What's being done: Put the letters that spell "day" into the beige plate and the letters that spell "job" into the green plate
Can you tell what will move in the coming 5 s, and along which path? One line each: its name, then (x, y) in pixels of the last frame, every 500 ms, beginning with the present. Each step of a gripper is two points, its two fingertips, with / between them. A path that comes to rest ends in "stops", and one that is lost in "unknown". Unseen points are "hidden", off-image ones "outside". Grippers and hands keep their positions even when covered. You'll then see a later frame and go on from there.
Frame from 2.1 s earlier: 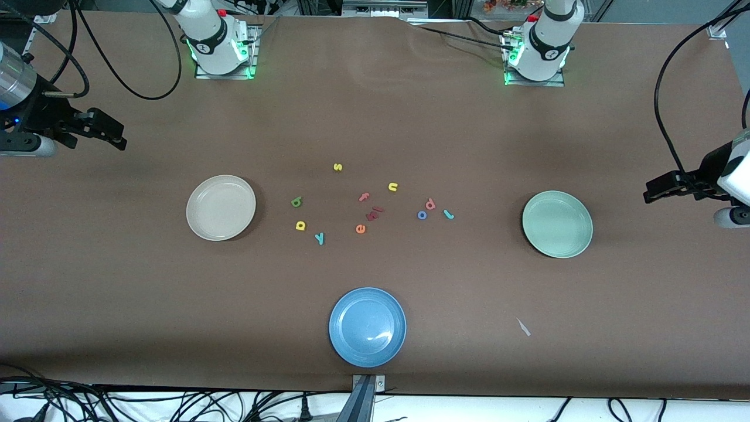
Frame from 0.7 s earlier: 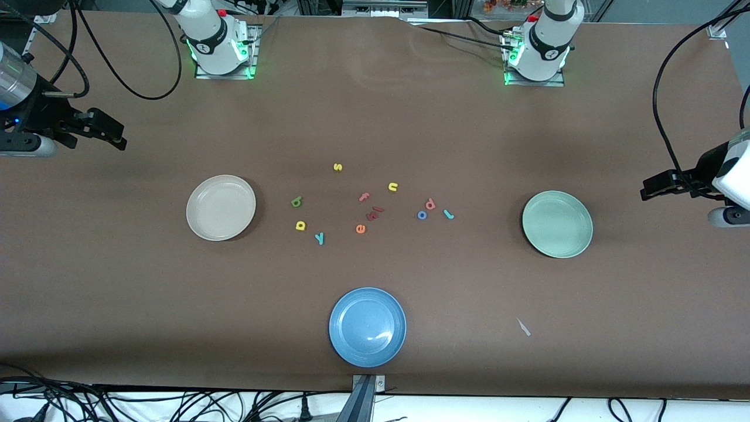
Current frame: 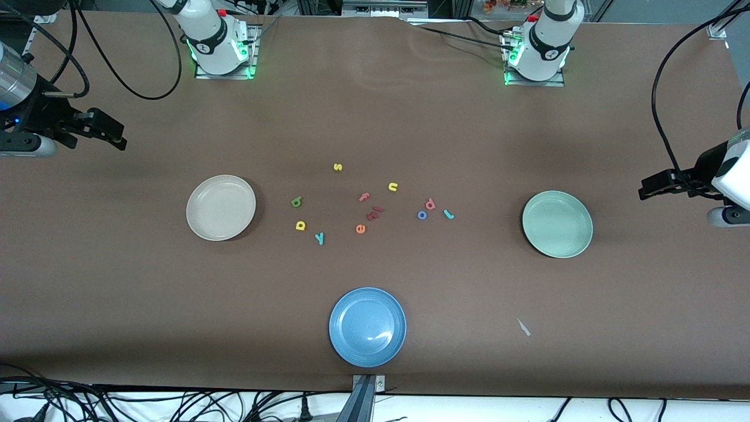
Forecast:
robot's left gripper: (642, 194)/(686, 192) (642, 194)/(686, 192) (642, 194)/(686, 192) (642, 194)/(686, 192) (641, 194)/(685, 192) (638, 192)/(683, 190) (638, 192)/(683, 190) (621, 188)/(665, 189) (539, 197)/(580, 193) (472, 213)/(503, 205) (441, 221)/(464, 208)
robot's right gripper: (78, 145)/(123, 146) (83, 149)/(128, 151) (83, 150)/(128, 151) (84, 150)/(129, 151) (84, 150)/(129, 151) (84, 150)/(129, 151) (84, 150)/(129, 151) (84, 150)/(129, 151) (94, 150)/(139, 150) (134, 169)/(176, 168) (226, 215)/(262, 217)

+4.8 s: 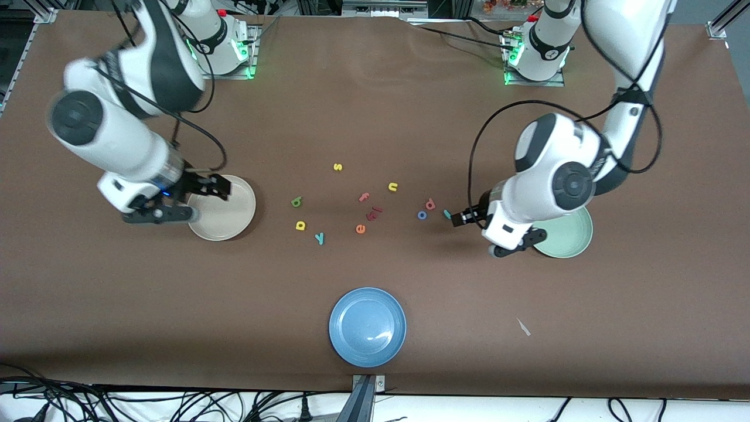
yellow letter d: (300, 225) (300, 225) hidden hidden hidden hidden hidden hidden hidden (231, 210) (231, 210)
teal letter j: (449, 215) (449, 215) (449, 215) (449, 215) hidden hidden hidden hidden hidden (573, 226) (573, 226)
robot's left gripper: (454, 220)/(481, 210) (442, 217)/(462, 202) (444, 221)/(459, 207) (445, 219)/(456, 210) (448, 217)/(453, 213) (452, 219)/(455, 216) (502, 212)/(506, 210) (561, 217)/(565, 215) (570, 227)/(577, 224) (578, 239)/(605, 229) (596, 232)/(632, 224)
robot's right gripper: (186, 199)/(225, 198) (257, 221)/(284, 226) (281, 225)/(298, 230) (291, 224)/(308, 229) (295, 227)/(304, 229) (270, 222)/(278, 224) (230, 210)/(239, 212) (217, 206)/(243, 212) (257, 200)/(284, 214) (279, 200)/(297, 211) (288, 199)/(299, 207)

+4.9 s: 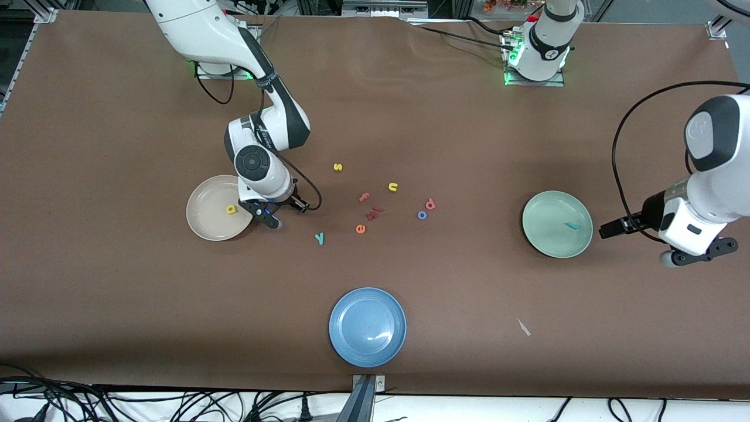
robot's left gripper: (602, 234)/(637, 225) (556, 223)/(595, 218) (516, 215)/(554, 206) (515, 215)/(552, 207) (493, 217)/(528, 206) (431, 210)/(462, 204) (419, 202)/(444, 198) (422, 204)/(441, 201) (427, 207)/(440, 204) (429, 208)/(437, 206) (499, 219)/(508, 217)
robot's right gripper: (287, 198)/(300, 208) (291, 202)/(297, 207) (248, 199)/(256, 203) (215, 192)/(224, 195) (207, 192)/(233, 199) (240, 207)/(274, 209) (288, 230)/(316, 227) (308, 235)/(326, 233) (315, 241)/(326, 240) (308, 241)/(316, 240) (242, 228)/(249, 227)

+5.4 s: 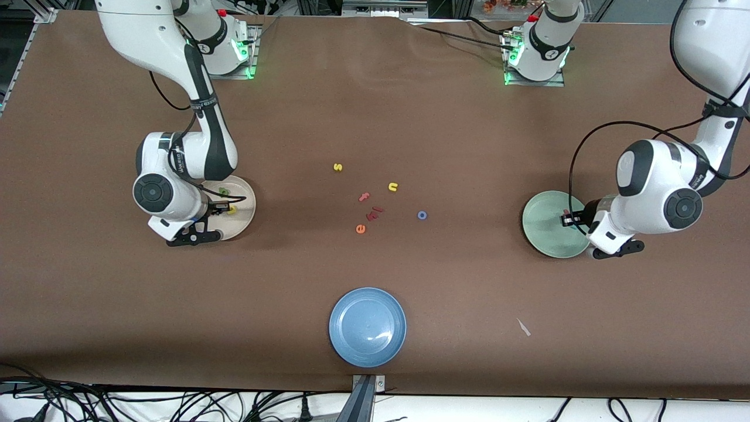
blue letter o: (422, 215) (422, 215) (422, 215) (422, 215) hidden hidden hidden hidden (543, 219) stops
robot's left gripper: (562, 220)/(571, 218) (551, 226)/(572, 224) (487, 221)/(517, 212) (420, 213)/(446, 202) (410, 215)/(430, 205) (412, 220)/(428, 212) (416, 219)/(423, 215) (463, 228)/(471, 224) (542, 220)/(551, 218) (537, 222)/(554, 218) (584, 226)/(621, 217)
robot's right gripper: (209, 213)/(216, 212) (201, 213)/(220, 212) (187, 212)/(223, 207) (184, 212)/(222, 205) (175, 204)/(212, 201) (82, 127)/(127, 127) (85, 156)/(130, 155) stops

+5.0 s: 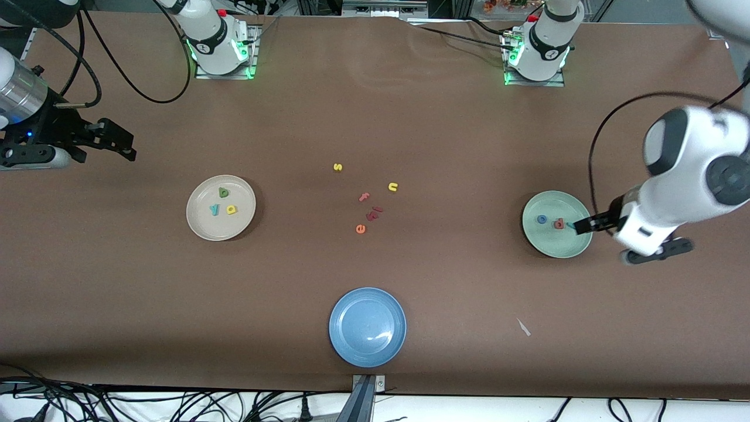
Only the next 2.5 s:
robot's left gripper: (580, 228)/(617, 219) (623, 206)/(669, 200) (639, 207)/(685, 202) (631, 209)/(675, 208) (636, 208)/(681, 209) (637, 208)/(682, 209)

